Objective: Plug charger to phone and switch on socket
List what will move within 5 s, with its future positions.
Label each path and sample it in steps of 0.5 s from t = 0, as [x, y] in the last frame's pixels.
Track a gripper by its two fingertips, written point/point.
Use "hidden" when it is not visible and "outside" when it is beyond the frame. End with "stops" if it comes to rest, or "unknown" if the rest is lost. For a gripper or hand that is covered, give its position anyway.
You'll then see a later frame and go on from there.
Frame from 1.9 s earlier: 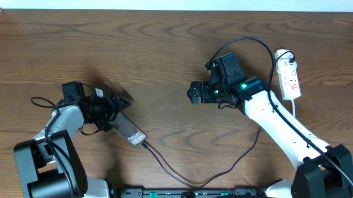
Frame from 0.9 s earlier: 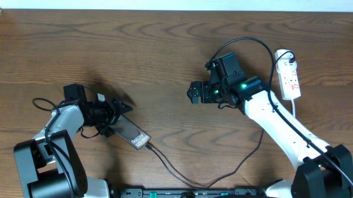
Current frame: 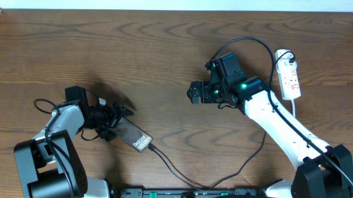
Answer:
robot's left gripper: [122, 130]/[132, 114] [121, 133]/[132, 116] [120, 137]/[131, 119] [119, 138]/[130, 121] [116, 134]/[128, 118] [99, 115]/[118, 106] [97, 104]/[120, 101] [100, 95]/[124, 97] [102, 95]/[125, 98] stops
robot's right gripper: [188, 93]/[212, 93] [188, 93]/[212, 93] [188, 93]/[212, 93] [188, 93]/[212, 93] [188, 93]/[212, 93] [189, 93]/[213, 93] [189, 94]/[213, 93] [187, 95]/[211, 94] [265, 53]/[291, 61] [312, 63]/[334, 72] [293, 70]/[312, 76]

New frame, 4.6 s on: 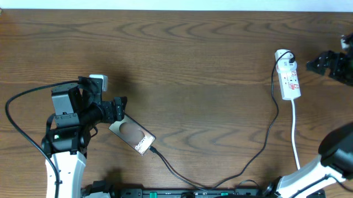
robot's right gripper: [307, 66]/[329, 74] [291, 68]/[311, 72] [285, 63]/[305, 65] [278, 71]/[297, 75] [278, 67]/[298, 70] [275, 69]/[294, 72] [275, 69]/[293, 72] [273, 69]/[291, 73] [273, 69]/[291, 73] [274, 68]/[292, 73] [281, 61]/[300, 66]

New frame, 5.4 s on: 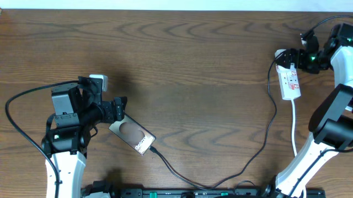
robot's right gripper: [276, 62]/[296, 65] [273, 66]/[292, 70] [274, 66]/[293, 71] [275, 67]/[293, 72] [274, 67]/[293, 72] [273, 68]/[292, 72] [273, 70]/[292, 75] [315, 62]/[342, 71] [308, 34]/[337, 42] stops

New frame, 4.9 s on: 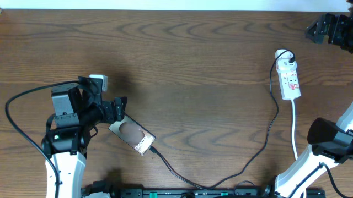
robot's left gripper: [103, 96]/[126, 98] [109, 103]/[134, 110] [113, 101]/[138, 110] [107, 105]/[133, 112] [100, 110]/[126, 115] [98, 110]/[124, 114] [93, 112]/[118, 112] stops
robot's right gripper: [307, 33]/[337, 40] [307, 33]/[337, 40] [307, 33]/[336, 40] [307, 33]/[336, 40] [307, 33]/[336, 40] [307, 33]/[336, 40] [307, 33]/[336, 40] [307, 33]/[336, 40] [307, 33]/[336, 40] [310, 28]/[340, 35] [287, 33]/[320, 33]

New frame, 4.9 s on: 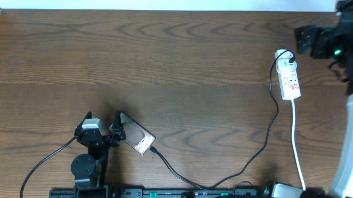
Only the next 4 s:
robot's right gripper: [293, 31]/[326, 31] [261, 56]/[294, 49] [261, 92]/[295, 88] [255, 109]/[286, 107] [255, 113]/[285, 112] stops

